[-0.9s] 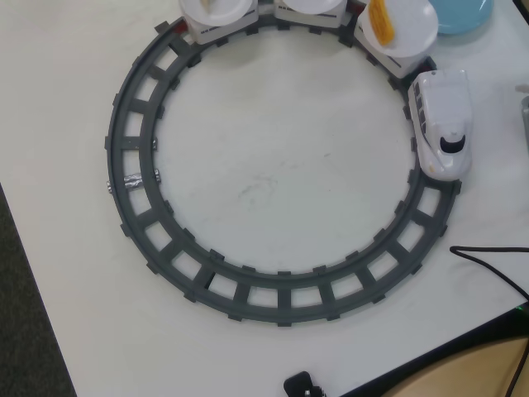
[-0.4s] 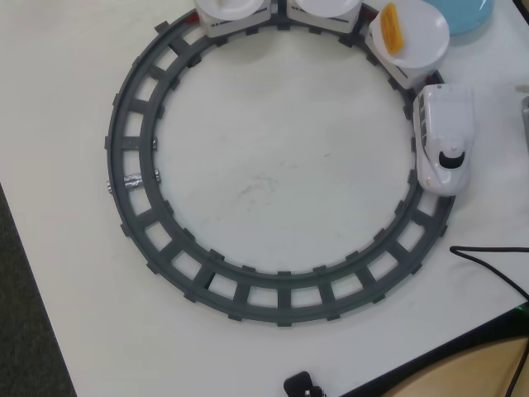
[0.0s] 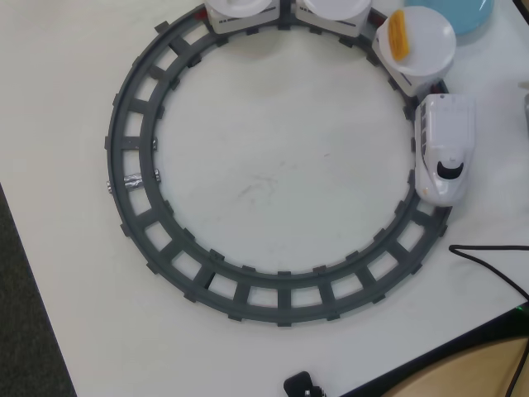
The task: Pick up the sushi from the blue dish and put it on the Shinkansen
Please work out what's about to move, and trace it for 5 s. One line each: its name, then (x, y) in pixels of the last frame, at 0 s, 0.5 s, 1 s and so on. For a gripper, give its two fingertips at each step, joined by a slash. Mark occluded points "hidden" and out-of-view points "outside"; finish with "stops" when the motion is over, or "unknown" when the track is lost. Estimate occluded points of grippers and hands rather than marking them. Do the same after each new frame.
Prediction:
white toy Shinkansen locomotive: (445, 148) (445, 163) (442, 175) (438, 189) (433, 202) (426, 216) (418, 229) (409, 240) (398, 251) (387, 260) (374, 269)
train car with white plate: (415, 50) (424, 60) (431, 72) (438, 84) (444, 97) (447, 110) (450, 124) (451, 139) (450, 153) (448, 167) (444, 182)
train car with white plate: (335, 0) (349, 3) (361, 8) (373, 14) (385, 21) (397, 30) (408, 40) (418, 50) (426, 62) (433, 74) (438, 86)
train car with white plate: (241, 0) (255, 0) (269, 0) (282, 0) (296, 0) (310, 0) (325, 0) (338, 1) (350, 4) (363, 9) (375, 15)
yellow-topped sushi: (399, 36) (407, 46) (415, 56) (422, 67) (429, 80) (433, 93) (436, 107) (438, 120) (439, 134) (438, 147) (436, 160)
pale beige-topped sushi: hidden hidden hidden hidden hidden hidden hidden hidden hidden (361, 0) (376, 1)

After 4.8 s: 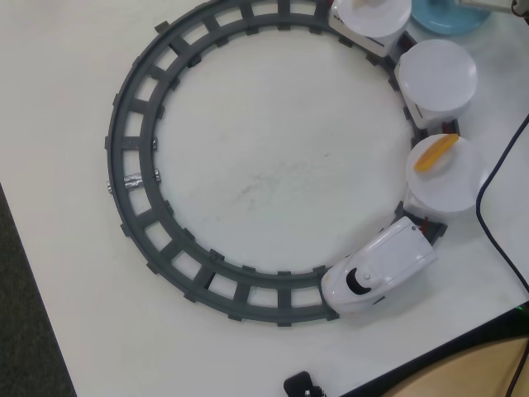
orange shrimp sushi: hidden hidden hidden hidden hidden (476, 113) (469, 156) (465, 167) (460, 185) (454, 204) (448, 220)
white toy Shinkansen locomotive: (379, 266) (366, 274) (351, 281) (336, 286) (320, 290) (303, 293) (285, 294) (269, 294) (254, 293) (240, 290) (226, 286)
train car with white plate: (446, 176) (441, 190) (436, 203) (429, 216) (420, 229) (409, 242) (397, 253) (385, 263) (372, 271) (358, 278) (344, 284)
train car with white plate: (436, 81) (441, 93) (446, 106) (449, 120) (451, 135) (451, 150) (448, 164) (445, 179) (440, 192) (435, 205) (428, 218)
train car with white plate: (370, 12) (382, 20) (394, 27) (405, 37) (415, 48) (424, 60) (432, 72) (438, 84) (443, 97) (448, 109) (450, 122)
yellow-topped sushi: (437, 155) (434, 168) (430, 182) (425, 194) (419, 207) (410, 219) (400, 230) (390, 240) (379, 249) (366, 256) (353, 263)
pale beige-topped sushi: (369, 0) (385, 2) (400, 5) (415, 14) (427, 26) (436, 38) (446, 51) (453, 64) (459, 78) (464, 93) (468, 108)
white robot gripper: outside outside outside outside outside (463, 128)/(485, 109) (459, 171)/(479, 152) (457, 181)/(476, 162) (447, 203)/(472, 177) (437, 218)/(468, 184) outside

